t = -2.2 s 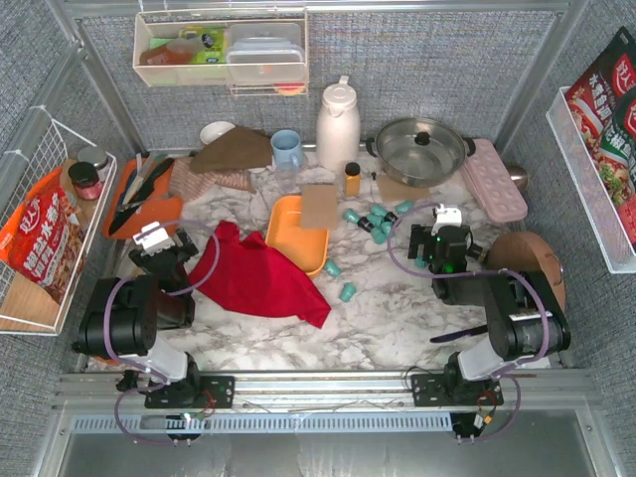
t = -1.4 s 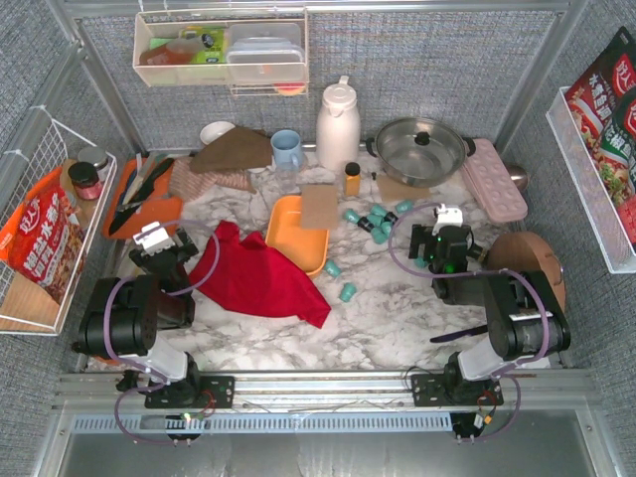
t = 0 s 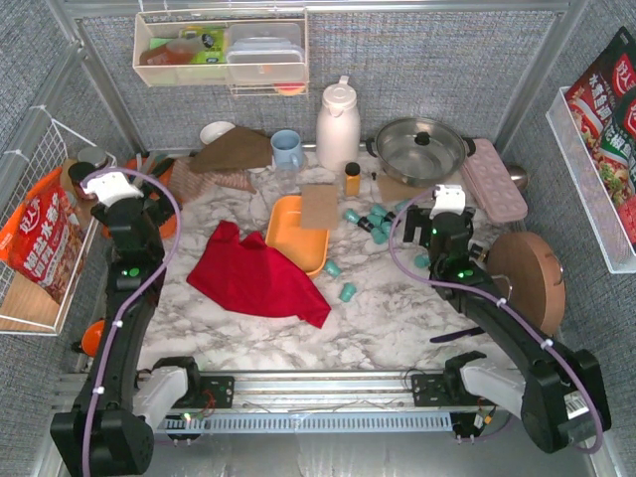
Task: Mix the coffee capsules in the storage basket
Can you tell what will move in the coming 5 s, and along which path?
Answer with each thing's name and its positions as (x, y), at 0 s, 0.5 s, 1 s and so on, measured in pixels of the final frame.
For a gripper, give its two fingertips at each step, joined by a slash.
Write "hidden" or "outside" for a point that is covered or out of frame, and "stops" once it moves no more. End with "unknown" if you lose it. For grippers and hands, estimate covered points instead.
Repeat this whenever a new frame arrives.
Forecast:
red cloth: (256, 277) (256, 277) (256, 277) (256, 277) (256, 277) (256, 277) (257, 276) (260, 272) (255, 258) (238, 225) (206, 192)
robot's left gripper: (128, 207)/(162, 187) (146, 215)/(180, 198) (163, 218)/(197, 206) (221, 244)/(252, 236) (258, 247)/(287, 240) (258, 254)/(283, 246) (262, 251)/(279, 245) (270, 246)/(270, 245) (245, 229)/(245, 229) (195, 165)/(195, 165) (144, 65)/(144, 65)
robot's right gripper: (414, 218)/(450, 220) (399, 219)/(435, 216) (359, 236)/(390, 223) (362, 257)/(392, 240) (367, 253)/(398, 237) stops

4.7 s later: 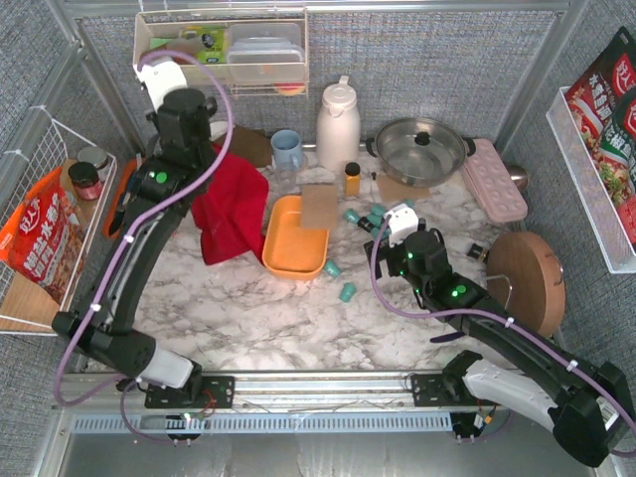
red cloth: (229, 204) (187, 182) (198, 192) (204, 201) (203, 205) stops
brown cardboard square: (319, 207) (319, 207) (319, 207) (319, 207) (319, 207) (319, 207) (319, 207) (319, 207) (319, 208) (319, 207) (341, 186)
robot's left gripper: (173, 119)/(173, 119) (119, 49)/(119, 49) (149, 74)/(149, 74) (170, 134)/(170, 134) (163, 165)/(192, 149) (184, 203)/(216, 187) (177, 233)/(212, 221) (166, 232)/(201, 219) stops
robot's right gripper: (368, 253)/(400, 238) (368, 253)/(401, 238) (368, 254)/(400, 239) (367, 254)/(399, 239) (362, 254)/(393, 238) (331, 250)/(355, 224) (302, 246)/(312, 222) (302, 239)/(308, 215) (305, 221)/(306, 212) (307, 208)/(307, 208) (329, 184)/(329, 184)

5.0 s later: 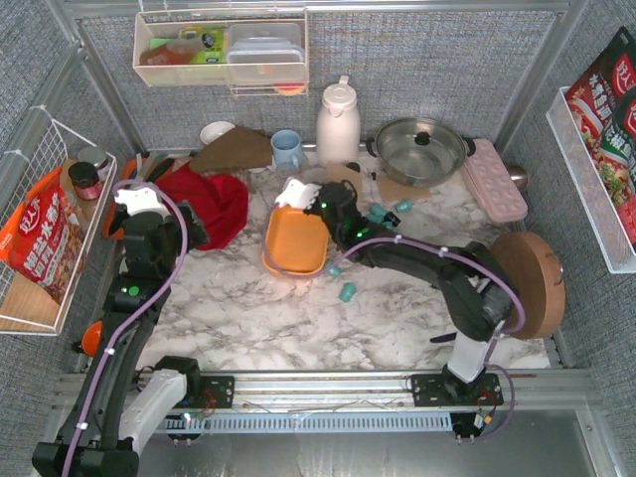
brown cardboard square: (343, 185) hidden (459, 225) stops
orange storage basket: (297, 236) (297, 236) (297, 236) (297, 236) (297, 236) (297, 236) (297, 236) (297, 236) (287, 232) (276, 229) (274, 222)
robot's left gripper: (165, 233)/(200, 219) (165, 233)/(200, 220) (166, 234)/(201, 220) (167, 234)/(202, 221) (171, 235)/(205, 222) (200, 238)/(230, 230) (251, 243)/(271, 240) (263, 239)/(275, 238) (260, 237)/(262, 237) (247, 237)/(249, 237) (246, 225)/(248, 225)
robot's right gripper: (332, 183)/(332, 183) (409, 194)/(409, 194) (457, 216)/(457, 216) (439, 195)/(466, 194) (416, 182)/(451, 183) (378, 231)/(411, 223) (378, 256)/(409, 246) (378, 254)/(410, 245) (377, 255)/(409, 246) stops

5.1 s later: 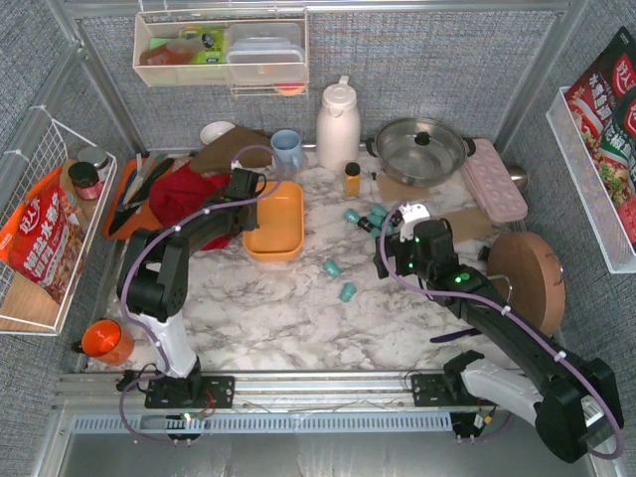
robot's left gripper: (245, 226)/(249, 226) (225, 211)/(252, 210) (208, 200)/(244, 195) (209, 223)/(244, 221) (195, 223)/(231, 220) (193, 222)/(229, 218) (195, 222)/(231, 218) (195, 222)/(231, 218) (195, 222)/(231, 218) (196, 223)/(232, 218) (215, 224)/(248, 221)
robot's right gripper: (374, 258)/(405, 248) (372, 257)/(402, 246) (404, 252)/(439, 251) (395, 279)/(424, 281) (357, 284)/(382, 286) (342, 287)/(365, 291) (336, 291)/(356, 295) (339, 293)/(354, 296) (346, 291)/(356, 293) (346, 289)/(355, 289) (335, 274)/(343, 268)

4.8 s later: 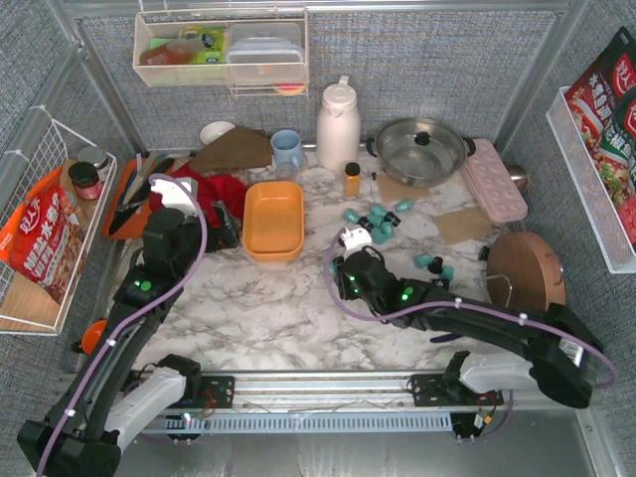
teal coffee capsule: hidden (343, 258) (338, 270) (335, 281) (337, 280) hidden hidden hidden hidden (350, 255) (349, 255)
robot's left gripper: (204, 223)/(239, 219) (240, 222)/(268, 218) (306, 229)/(329, 235) (331, 238)/(350, 246) (273, 228)/(302, 231) (259, 235)/(289, 237) (259, 238)/(289, 239) (264, 241)/(294, 247) (299, 245)/(322, 273) (332, 235)/(349, 265) (344, 240)/(357, 266)
robot's right gripper: (336, 278)/(345, 274) (338, 269)/(345, 260) (345, 268)/(353, 257) (342, 270)/(354, 253) (342, 286)/(363, 270) (329, 288)/(348, 275) (330, 281)/(340, 274) (338, 267)/(350, 260) (357, 246)/(370, 240) (343, 257)/(354, 252) (341, 258)/(352, 253)

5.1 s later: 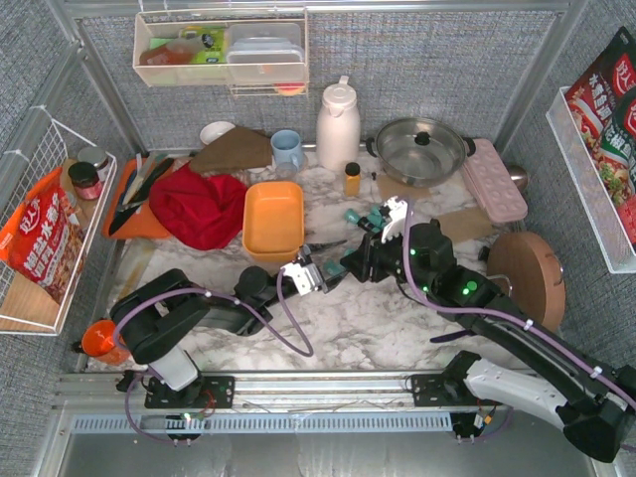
teal coffee capsule: (349, 255) (350, 253) (343, 250) (288, 195) hidden hidden (293, 210) stops
robot's left gripper: (346, 241)/(358, 265) (350, 249)/(356, 260) (343, 247)/(349, 257) (285, 200)/(296, 201) (275, 193)/(284, 192) (285, 208)/(294, 207) (285, 207)/(301, 205) (258, 197)/(284, 193) (232, 218)/(264, 209) (238, 234)/(269, 225) (256, 236)/(283, 230)
robot's right gripper: (342, 259)/(353, 254) (343, 256)/(354, 251) (350, 253)/(377, 241) (394, 238)/(434, 234) (388, 243)/(426, 241) (375, 255)/(411, 251) (352, 271)/(382, 260) (329, 271)/(343, 260) (325, 274)/(334, 267) stops

